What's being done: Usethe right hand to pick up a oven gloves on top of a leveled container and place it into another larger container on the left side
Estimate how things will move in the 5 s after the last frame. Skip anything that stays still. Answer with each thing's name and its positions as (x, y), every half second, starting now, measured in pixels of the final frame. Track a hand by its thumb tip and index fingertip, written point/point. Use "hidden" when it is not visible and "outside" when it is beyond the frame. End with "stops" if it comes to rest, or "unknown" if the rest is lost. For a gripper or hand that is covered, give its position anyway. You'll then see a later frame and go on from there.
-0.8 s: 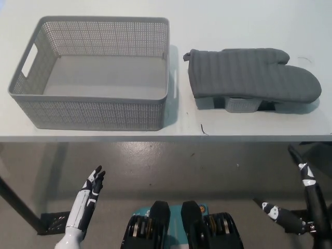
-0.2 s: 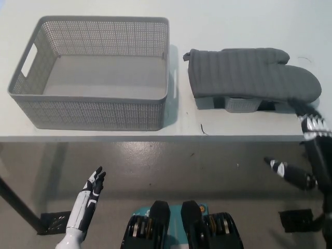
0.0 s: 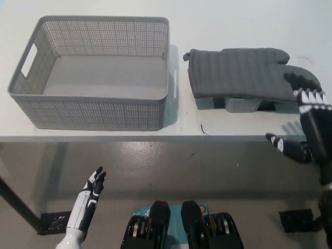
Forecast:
left robot hand: (100, 179)/(101, 167) (100, 178)/(102, 166) (100, 177)/(102, 165) (102, 178)/(104, 163) (104, 178)/(106, 162) (103, 177)/(104, 161) (101, 177)/(102, 161) (104, 175)/(105, 159) (107, 171)/(108, 155) (108, 170)/(110, 154) (109, 173)/(111, 157)
right robot hand: (266, 135)/(285, 75) (271, 116)/(282, 56) (273, 116)/(280, 60) (265, 110)/(274, 52) (255, 103)/(263, 43) (252, 101)/(262, 43) (251, 101)/(263, 45) (265, 105)/(277, 50) (282, 110)/(292, 54) (280, 116)/(290, 61) (280, 106)/(286, 74)

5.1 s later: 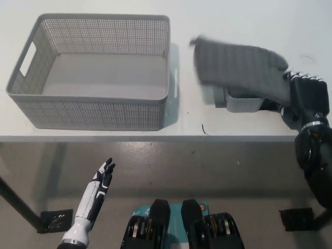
grey oven glove: (253, 71) (253, 60) (239, 25) hidden (137, 0) (81, 12) (113, 62) (117, 66) stops
left robot hand: (109, 174)/(111, 158) (111, 175)/(112, 159) (111, 175)/(112, 159) (111, 174)/(112, 159) (111, 175)/(112, 159) (112, 178)/(112, 162) (113, 179)/(113, 164) stops
right robot hand: (281, 103)/(285, 76) (287, 94)/(287, 70) (281, 50)/(278, 26) outside (195, 0)/(191, 0) (142, 13)/(135, 0) (150, 41)/(142, 0) (164, 45)/(159, 10) (192, 57)/(198, 18) (239, 88)/(261, 44) (280, 132)/(308, 91)

